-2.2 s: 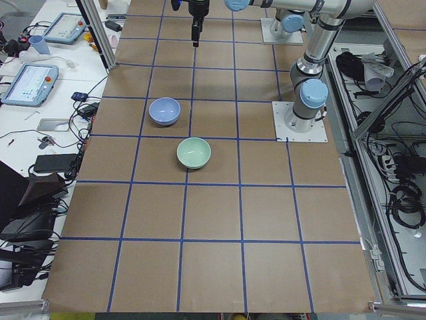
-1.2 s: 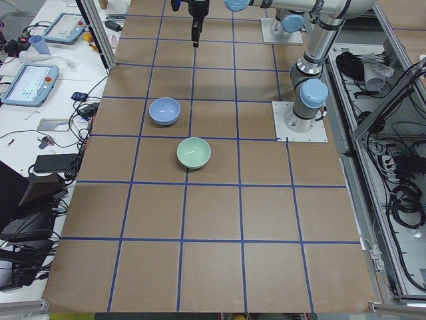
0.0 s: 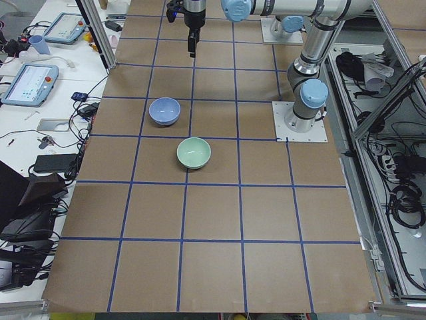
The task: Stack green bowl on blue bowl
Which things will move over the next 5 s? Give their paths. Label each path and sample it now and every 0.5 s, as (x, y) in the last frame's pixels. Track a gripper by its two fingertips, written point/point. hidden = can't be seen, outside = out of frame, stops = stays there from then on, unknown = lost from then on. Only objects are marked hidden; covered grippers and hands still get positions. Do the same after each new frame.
black robot gripper: (192, 57)/(192, 50) (192, 89)/(192, 80) (191, 120)/(191, 110) (191, 149)/(190, 138) (191, 165)/(190, 154) (190, 180)/(190, 167) (191, 177)/(191, 165) (191, 176)/(191, 164) (192, 175)/(192, 164) stops

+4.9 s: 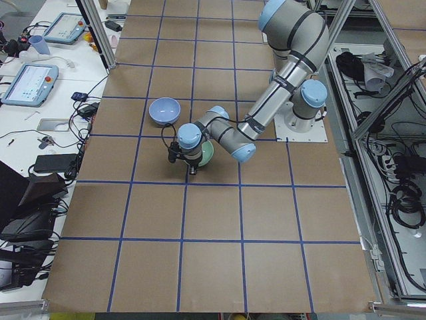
green bowl: (197, 152) (194, 147) (191, 141) (188, 135) (181, 123) (172, 110) (163, 99) (163, 102) (164, 105) (164, 108) (164, 109)
black robot gripper: (193, 173)/(194, 165) (190, 169)/(191, 160) (187, 164)/(188, 156) (184, 159)/(185, 151) (177, 145)/(178, 138) (169, 131)/(170, 124) (161, 119)/(162, 112) (162, 121)/(162, 114) (162, 122)/(162, 115) (163, 123)/(162, 114) (166, 111)/(165, 103)

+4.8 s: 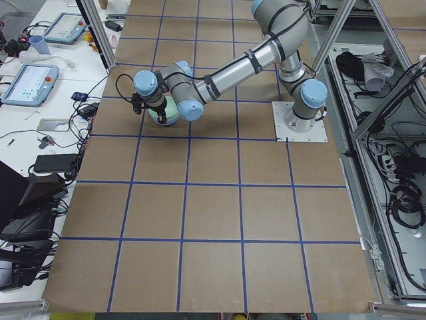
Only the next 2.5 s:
black robot gripper: (163, 123)/(162, 114) (168, 98)/(168, 90) (173, 73)/(173, 66) (179, 62)/(179, 54) (185, 56)/(185, 49) (189, 53)/(189, 45)

